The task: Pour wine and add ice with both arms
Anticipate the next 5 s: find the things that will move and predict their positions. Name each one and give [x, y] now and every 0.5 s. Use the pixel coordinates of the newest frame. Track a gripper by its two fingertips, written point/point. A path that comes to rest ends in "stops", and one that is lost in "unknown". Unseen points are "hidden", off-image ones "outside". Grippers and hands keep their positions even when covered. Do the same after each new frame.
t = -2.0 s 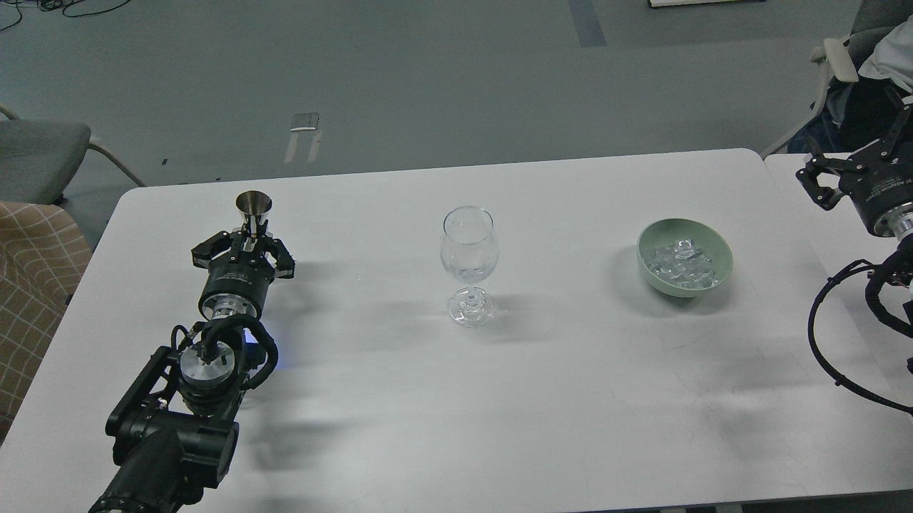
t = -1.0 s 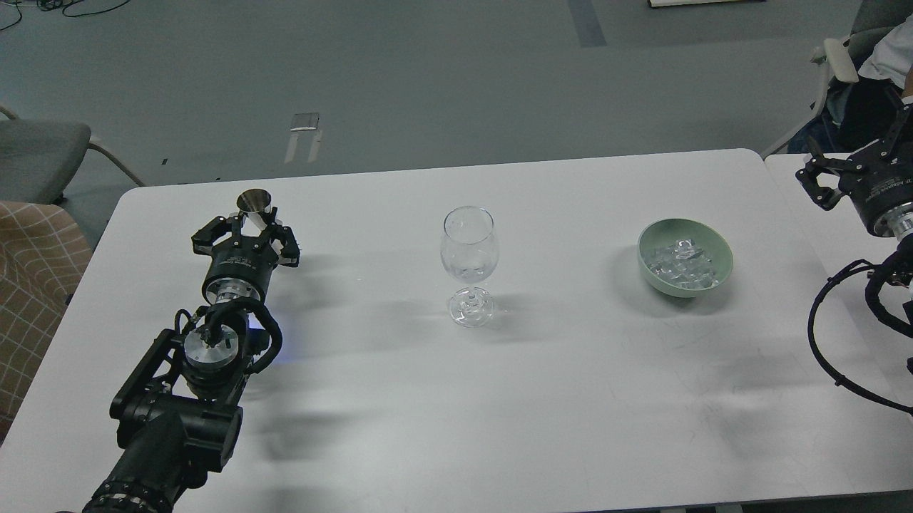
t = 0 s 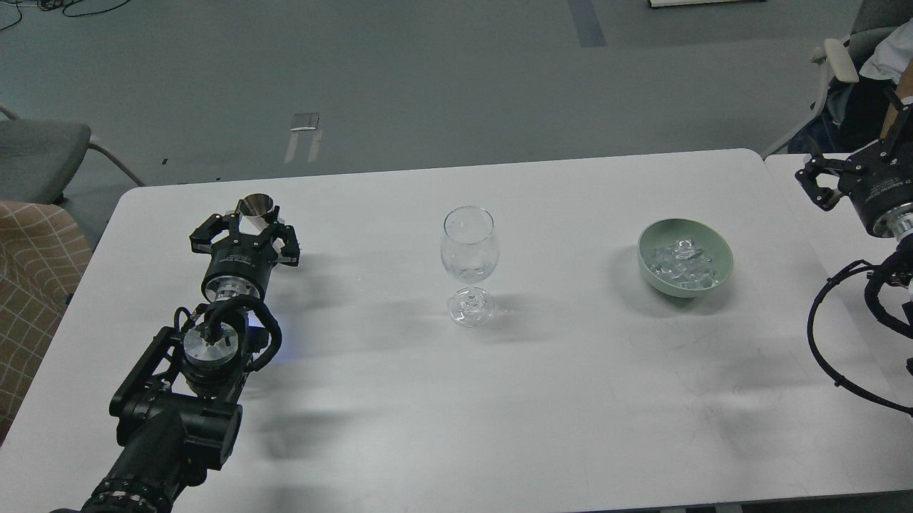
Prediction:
robot's left gripper: [241, 205]/[275, 210] [240, 208]/[279, 215] [227, 199]/[287, 209] [231, 164]/[295, 177] [138, 67]/[216, 92] [168, 23]/[236, 63] [160, 3]/[232, 46] [202, 27]/[265, 74] [206, 24]/[272, 71] [207, 33]/[272, 78] [209, 40]/[274, 85]
robot's right gripper: [882, 96]/[809, 140] [882, 100]/[809, 143] [880, 100]/[808, 144] [890, 87]/[815, 131] [880, 21]/[800, 75] outside/[766, 55] [709, 12]/[738, 50] [670, 121]/[723, 123] [691, 181]/[744, 183] [680, 215]/[712, 215] [674, 234]/[702, 233]

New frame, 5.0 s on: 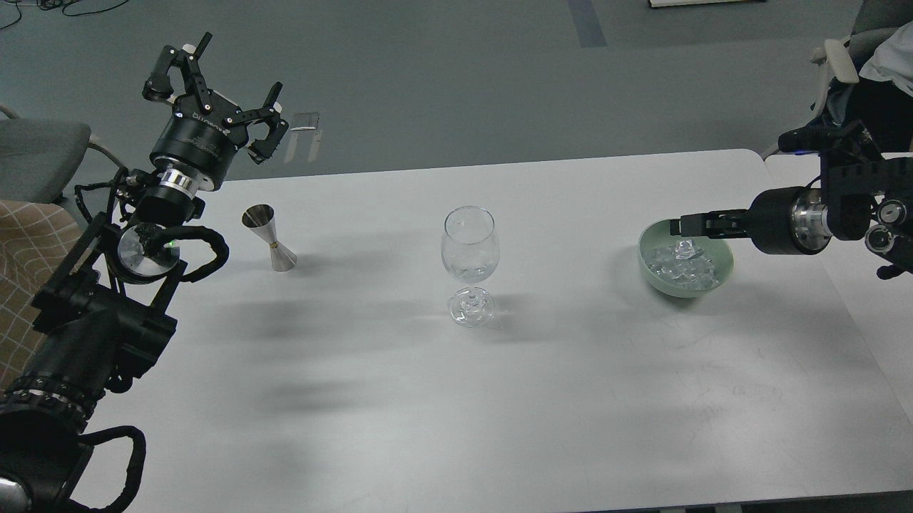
clear ice cube: [676, 261] [676, 261] [676, 261] [676, 261] [676, 261] [676, 261] [676, 261] [676, 261] [670, 236] [652, 193] [559, 178]
robot's left gripper: [210, 40]/[274, 85] [207, 41]/[272, 86] [198, 53]/[263, 96] [197, 60]/[262, 102] [199, 63]/[263, 105] [198, 71]/[261, 112] [190, 70]/[255, 110] [189, 71]/[254, 111] [185, 69]/[250, 109] [178, 67]/[244, 107] [160, 64]/[228, 105]
robot's right gripper: [673, 233]/[701, 233] [693, 241]/[721, 238] [680, 241]/[708, 238] [659, 255]/[686, 250] [668, 259]/[695, 254] [668, 262]/[695, 257] [672, 259]/[691, 255] [674, 261]/[685, 259] [677, 254]/[689, 252] [650, 185]/[663, 183] [561, 171]/[574, 167]

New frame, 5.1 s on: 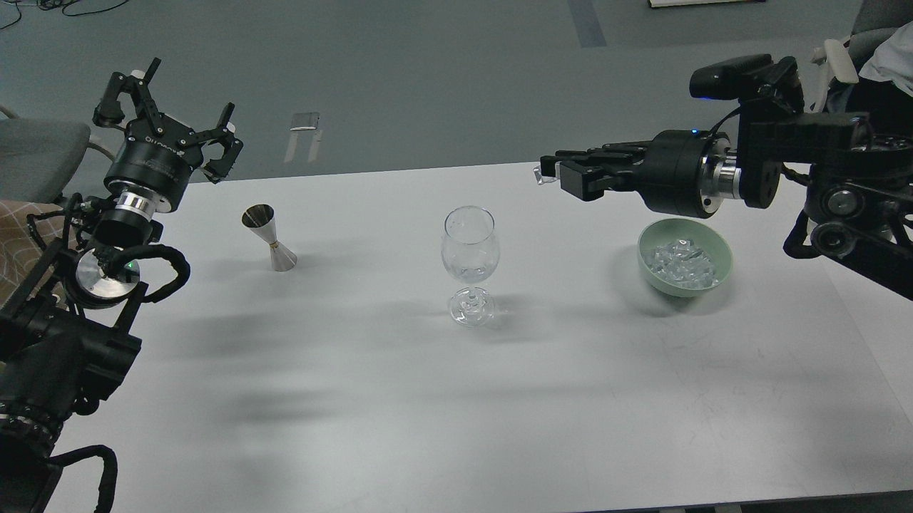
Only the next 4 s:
clear ice cube: [544, 175] [481, 192] [450, 209] [450, 222] [446, 221] [454, 236] [463, 252] [469, 265] [469, 265]
robot's left gripper: [159, 65]/[226, 106] [156, 66]/[224, 107] [149, 71]/[218, 111] [148, 75]/[217, 114] [145, 78]/[213, 116] [144, 79]/[213, 116] [146, 79]/[214, 117] [153, 80]/[220, 119] [158, 80]/[225, 118]
robot's right gripper: [550, 172]/[562, 167] [485, 182]/[498, 176] [451, 207]/[464, 201] [449, 218]/[462, 212] [444, 214]/[459, 208] [440, 216]/[466, 205] [469, 60]/[516, 73] outside outside/[754, 1]

